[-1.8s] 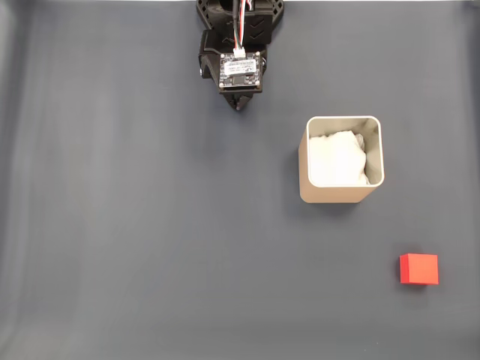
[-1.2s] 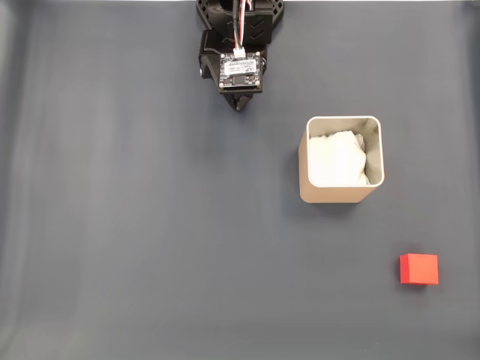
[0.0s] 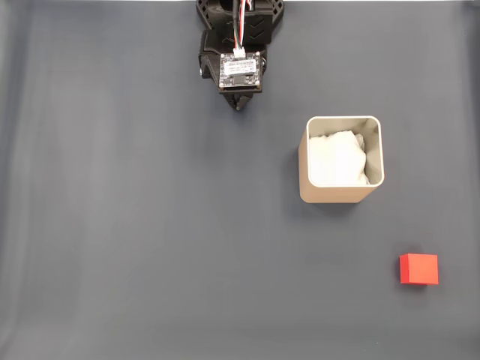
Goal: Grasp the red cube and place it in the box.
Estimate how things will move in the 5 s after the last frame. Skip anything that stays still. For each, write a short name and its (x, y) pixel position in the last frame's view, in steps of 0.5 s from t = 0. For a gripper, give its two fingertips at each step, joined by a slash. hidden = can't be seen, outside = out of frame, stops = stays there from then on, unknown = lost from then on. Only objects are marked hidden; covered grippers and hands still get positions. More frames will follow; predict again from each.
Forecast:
black gripper: (236, 110)/(239, 110) (236, 110)/(239, 110) (231, 119)/(235, 121) (230, 139)/(235, 140) (253, 157)/(259, 157) (326, 144)/(332, 141) (369, 148)/(376, 144) (398, 173)/(406, 170) (412, 195)/(421, 191) (409, 215)/(452, 190) (414, 233)/(469, 198)

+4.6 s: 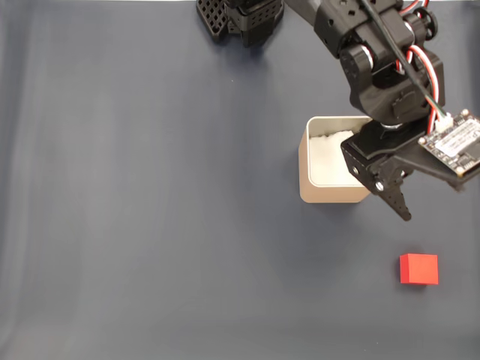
black gripper: (408, 219)/(459, 188) (415, 236)/(471, 201) (413, 247)/(468, 215) (397, 264)/(463, 235) (394, 272)/(471, 240) (391, 276)/(468, 249) (388, 279)/(467, 256) (385, 277)/(452, 259) (390, 277)/(452, 259) (395, 281)/(442, 264) (393, 283)/(428, 265)

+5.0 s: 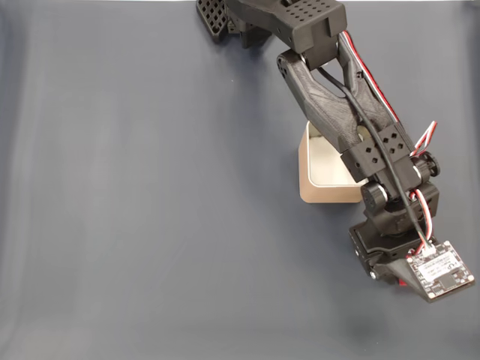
red cube: (415, 270) (410, 274) (407, 277) (409, 274) (411, 266) (409, 237) (407, 208) (390, 174) (370, 147) (357, 139) (352, 137)
black gripper: (393, 283)/(428, 265) (390, 285)/(424, 267) (388, 285)/(421, 268) (391, 282)/(423, 263) (392, 274)/(425, 254) (388, 247)/(423, 225) (383, 219)/(421, 195) (367, 185)/(405, 160) (348, 160)/(384, 134) (336, 151)/(371, 125) (331, 149)/(366, 124)

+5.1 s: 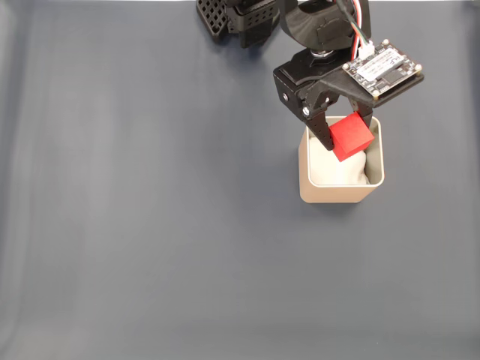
red cube: (351, 137) (347, 141) (330, 160) (329, 167) stops
black gripper: (331, 149)/(365, 124) (330, 149)/(370, 122) (326, 152)/(394, 110) (324, 155)/(407, 96) (312, 153)/(383, 102) (279, 149)/(324, 120) (246, 145)/(265, 137) (227, 138)/(234, 138) (227, 133)/(233, 134) (229, 130)/(234, 131) (232, 119)/(236, 121)

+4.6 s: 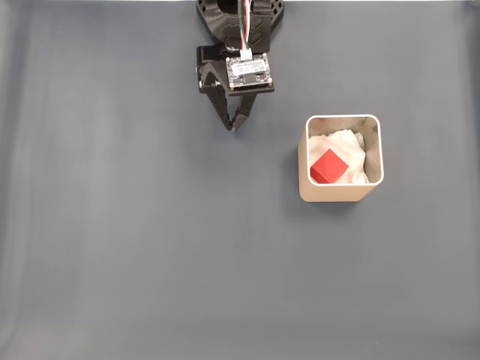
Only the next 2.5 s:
black gripper: (229, 129)/(234, 130) (232, 117)/(236, 118) (234, 110)/(237, 111) stops

